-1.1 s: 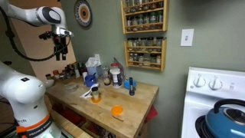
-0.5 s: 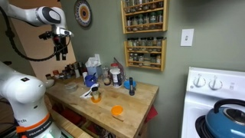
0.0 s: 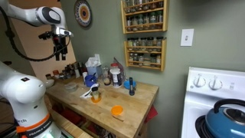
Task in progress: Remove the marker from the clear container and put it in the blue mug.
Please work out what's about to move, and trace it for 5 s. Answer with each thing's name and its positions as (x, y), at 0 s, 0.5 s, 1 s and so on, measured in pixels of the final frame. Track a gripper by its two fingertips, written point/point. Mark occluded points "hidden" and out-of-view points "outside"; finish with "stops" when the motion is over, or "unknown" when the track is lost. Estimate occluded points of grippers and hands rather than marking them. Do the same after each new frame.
dark marker: (70, 87) (70, 87) (70, 87) (70, 87) (70, 87) (70, 87) (70, 87) (71, 87) (70, 79) (74, 74) (79, 75)
gripper: (64, 60)/(59, 61) (56, 69)/(50, 68) (59, 70)/(53, 69) (67, 78)/(61, 76) (70, 81)/(64, 79) (69, 84)/(64, 82) (67, 87)/(65, 86) (68, 86)/(67, 86) (66, 79)/(65, 78) (71, 72)/(70, 72) (73, 74)/(72, 73)

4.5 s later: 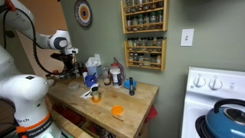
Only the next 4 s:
dark marker: (74, 74) (79, 75) (84, 76) (87, 76) (87, 76) (88, 76) (86, 77) (88, 79) (89, 79)
gripper: (72, 73)/(71, 72) (74, 74)/(73, 73) (81, 75)/(80, 75) (84, 74)/(83, 74) (85, 74)/(84, 73) (84, 75)/(83, 74) (83, 77)/(82, 76) (85, 78)/(85, 78) (88, 77)/(85, 75)

